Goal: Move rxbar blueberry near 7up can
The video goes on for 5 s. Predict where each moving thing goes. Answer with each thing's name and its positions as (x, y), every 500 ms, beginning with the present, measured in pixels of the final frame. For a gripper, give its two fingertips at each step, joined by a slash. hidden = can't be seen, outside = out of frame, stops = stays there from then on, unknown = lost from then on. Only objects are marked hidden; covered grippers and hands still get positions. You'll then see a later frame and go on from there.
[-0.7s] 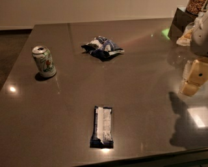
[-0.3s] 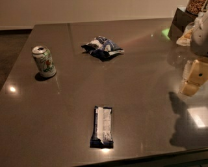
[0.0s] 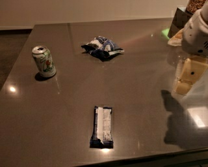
blue and white rxbar blueberry: (102, 127) (102, 127) (102, 127) (102, 127) (102, 127) (102, 127) (102, 127) (102, 126) (102, 125) (102, 122) (102, 119)
robot gripper: (169, 43)/(176, 97) (144, 47)/(159, 99) (123, 56)/(148, 105) (107, 67)/(141, 113) (95, 80)/(137, 122) (88, 93)/(134, 133) (84, 102)/(131, 142) (87, 108)/(121, 138) (91, 114)/(111, 134) (93, 116)/(103, 128) (95, 113)/(98, 115)

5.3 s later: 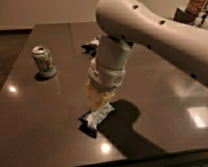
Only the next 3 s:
blue and white rxbar blueberry: (97, 115) (85, 105) (75, 92) (71, 81) (70, 73) (68, 76) (67, 79)
robot gripper: (90, 109)/(93, 111) (78, 99)/(81, 101) (68, 86)/(71, 88) (64, 75)/(67, 78) (62, 67)/(66, 70) (61, 62)/(69, 73) (59, 58)/(72, 76)

